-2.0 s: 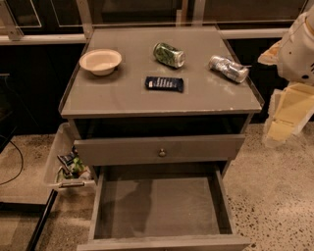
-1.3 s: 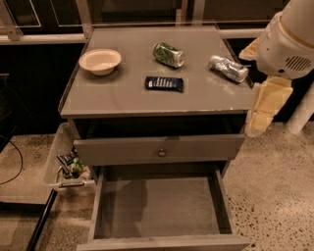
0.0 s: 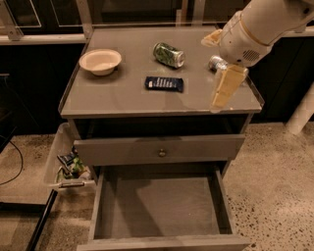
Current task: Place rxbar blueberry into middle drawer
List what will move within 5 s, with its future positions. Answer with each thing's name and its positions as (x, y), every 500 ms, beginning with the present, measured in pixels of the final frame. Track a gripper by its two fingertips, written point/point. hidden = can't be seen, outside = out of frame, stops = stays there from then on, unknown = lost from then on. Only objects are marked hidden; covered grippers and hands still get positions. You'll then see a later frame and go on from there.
robot gripper with yellow fingers: (214, 110)/(202, 42) (204, 106)/(198, 41) (191, 102)/(192, 44) (179, 103)/(182, 52) (170, 104)/(175, 58) (170, 101)/(176, 60) (169, 98)/(178, 62) (168, 97)/(176, 64) (167, 93)/(171, 71) (166, 90)/(168, 76) (165, 89)/(168, 75)

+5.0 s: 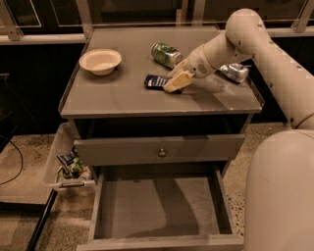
dark blue rxbar blueberry: (164, 84) (164, 84) (169, 84) (174, 88) (178, 94) (186, 103) (196, 121) (204, 139) (202, 141) (199, 149) (196, 170)
robot gripper with yellow fingers: (165, 89)/(168, 75) (165, 90)/(168, 76) (171, 88)/(173, 75) (177, 93)/(179, 78) (183, 101)/(184, 85) (190, 111)/(192, 93) (201, 131)/(202, 113) (206, 131)/(206, 125) (203, 132)/(203, 127) (200, 140)/(200, 136) (198, 163)/(197, 159)

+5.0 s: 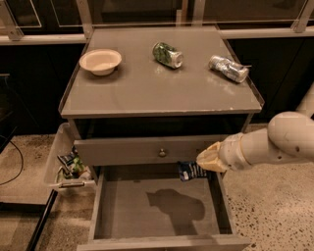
dark blue rxbar blueberry: (196, 170) (193, 178) (191, 180) (185, 188) (179, 197) (174, 203) (170, 206) stops
robot gripper with yellow fingers: (198, 163)/(197, 159) (194, 171)/(194, 167) (191, 173)/(191, 170) (185, 182)/(186, 179) (180, 191)/(180, 188) (175, 199)/(175, 195) (172, 202)/(173, 199) (172, 203)/(173, 197) (170, 208)/(175, 193) (170, 214)/(179, 187) (173, 225)/(187, 178)

